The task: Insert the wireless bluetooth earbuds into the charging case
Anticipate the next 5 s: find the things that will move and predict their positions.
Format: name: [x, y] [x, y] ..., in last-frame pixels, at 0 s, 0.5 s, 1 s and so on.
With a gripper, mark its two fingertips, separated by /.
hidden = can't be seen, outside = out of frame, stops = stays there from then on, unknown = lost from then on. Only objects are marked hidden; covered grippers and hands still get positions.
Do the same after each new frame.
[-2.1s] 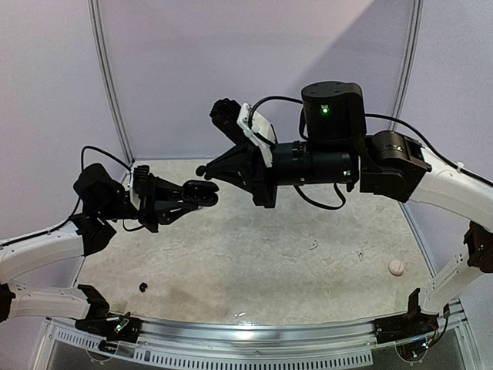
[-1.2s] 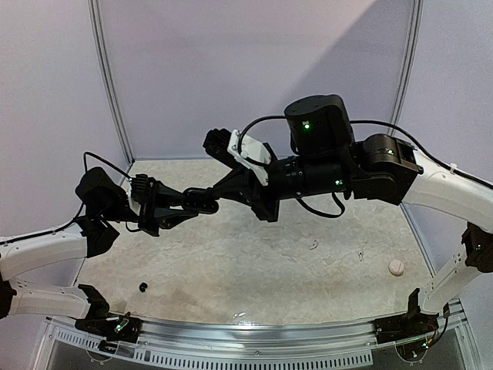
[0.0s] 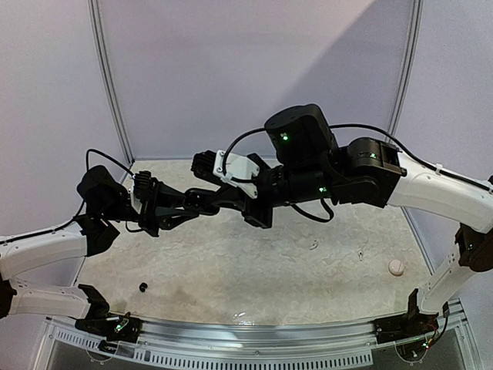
black charging case: [201, 202] [201, 202] [202, 201] [202, 190] [191, 159] [161, 140] [138, 145] [142, 158] stops
black earbud: [143, 287] [143, 287] [143, 287] [143, 287] [143, 287] [143, 287] [143, 287] [143, 287] [143, 287] [144, 289] [174, 289]
robot's left gripper: [199, 201]/[197, 212] [199, 202]/[198, 212] [199, 200]/[198, 210] [200, 193]/[199, 201] [191, 163]/[190, 169] [155, 144]/[157, 146] [135, 149]/[138, 151] [139, 163]/[143, 165] stops
robot's right gripper: [211, 203]/[212, 202] [211, 205]/[211, 204] [211, 211]/[212, 201] [210, 192]/[217, 169] [214, 171]/[235, 149] [185, 186]/[206, 170] [138, 262]/[152, 238] [138, 292]/[148, 270] [139, 295]/[143, 283] [140, 293]/[142, 285] [164, 290]/[167, 283]

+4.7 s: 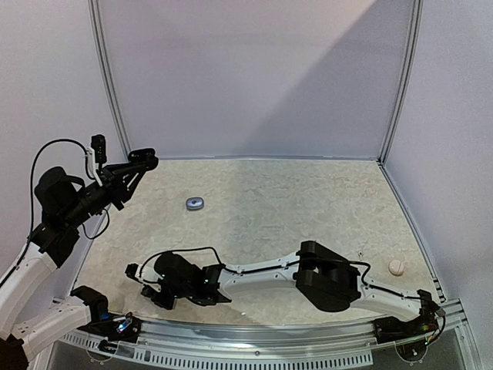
black charging case: [143, 160] [143, 160] [146, 162] [147, 162] [148, 163] [150, 164] stops
black earbud: [147, 290] [200, 288] hidden hidden [259, 281] [259, 281] [259, 281] [259, 281] [260, 283] [261, 285] [262, 287]
robot's left gripper: [140, 164]/[144, 167] [140, 165]/[144, 167] [143, 166]/[146, 169] [144, 166]/[148, 168] [145, 167]/[149, 169] [146, 169]/[150, 171] stops
robot's right gripper: [145, 292]/[148, 285] [198, 285]/[203, 279] [251, 280]/[261, 277] [250, 282]/[275, 276] [256, 248]/[268, 242] [255, 277]/[259, 270] [256, 278]/[260, 272] [257, 274]/[261, 270] [258, 279]/[261, 275] [261, 284]/[264, 280] [261, 285]/[263, 283]

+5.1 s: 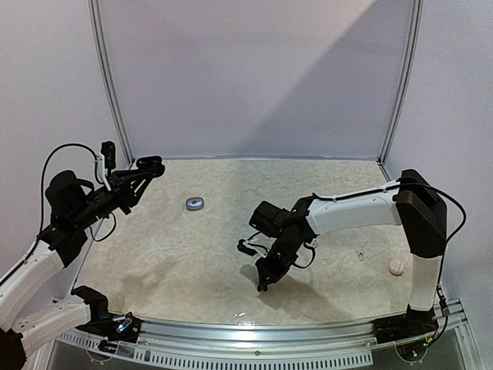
black charging case: [151, 167] [151, 167] [155, 173] [174, 194] [186, 213] [188, 216] [190, 214] [192, 210] [193, 206] stops
black earbud: [262, 288] [262, 294] [257, 284] [229, 215] [185, 198] hidden hidden hidden hidden hidden hidden
robot's left gripper: [147, 171]/[151, 173] [147, 171]/[151, 174] [150, 176]/[153, 178] [170, 195]/[171, 202] [184, 214]/[182, 224] [185, 217]/[183, 227] [186, 217]/[184, 226] [188, 211]/[187, 219] [188, 207]/[188, 215] [189, 205]/[189, 212] [189, 204]/[189, 211]
robot's right gripper: [262, 285]/[263, 284] [263, 291]/[264, 290] [261, 285]/[261, 285] [233, 206]/[233, 206] [185, 185]/[185, 185] [181, 206]/[181, 206] [182, 208]/[182, 208] [187, 201]/[187, 201] [187, 196]/[187, 195] [186, 197]/[186, 197] [183, 200]/[186, 194]

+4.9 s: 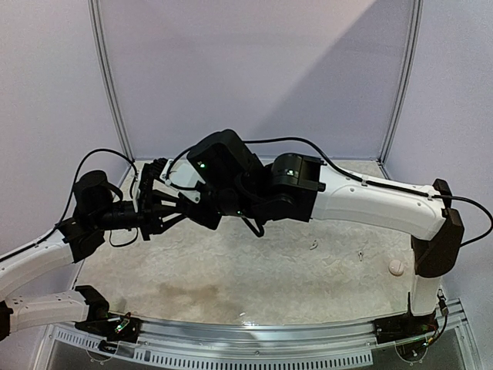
robot's right gripper: [184, 199]/[186, 196] [184, 200]/[186, 196] [185, 202]/[187, 198] [186, 200]/[189, 195] [184, 201]/[187, 194] [183, 204]/[189, 193] [183, 205]/[190, 191] [185, 198]/[190, 188] [183, 191]/[186, 185] [182, 197]/[185, 192] [184, 195]/[187, 190]

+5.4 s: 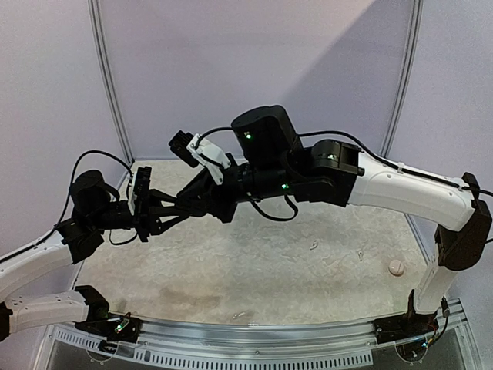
robot's right gripper: [181, 198]/[185, 192] [183, 198]/[186, 194] [185, 201]/[189, 196] [183, 201]/[186, 197] [182, 205]/[187, 198] [184, 203]/[185, 201] [185, 205]/[185, 205] [186, 207]/[186, 206] [185, 209]/[188, 201] [184, 207]/[191, 191] [185, 167]/[196, 153]

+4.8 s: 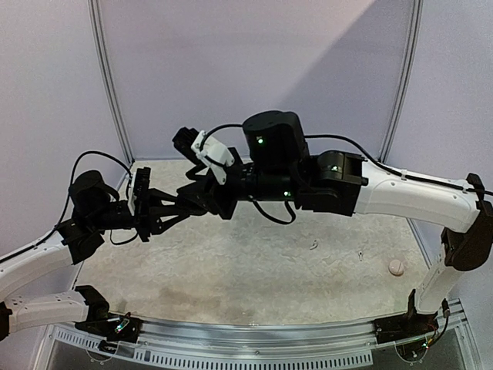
black charging case: [192, 203] [193, 211] [196, 207] [172, 215] [169, 229] stops
robot's left gripper: [188, 204]/[189, 212] [189, 210]/[189, 220] [189, 206]/[191, 213] [175, 210]/[178, 208] [167, 236]/[170, 233] [163, 237]/[171, 230] [143, 234]/[164, 223] [141, 233]/[163, 222] [141, 233]/[163, 221] [142, 233]/[164, 220] [146, 230]/[165, 217]
robot's right gripper: [180, 191]/[189, 175] [189, 181]/[200, 170] [182, 205]/[194, 194] [258, 184]/[276, 177] [354, 228]/[376, 229] [382, 242]/[407, 252] [389, 257]/[412, 270] [386, 261]/[406, 275] [385, 259]/[402, 270] [387, 260]/[400, 267] [388, 255]/[400, 263]

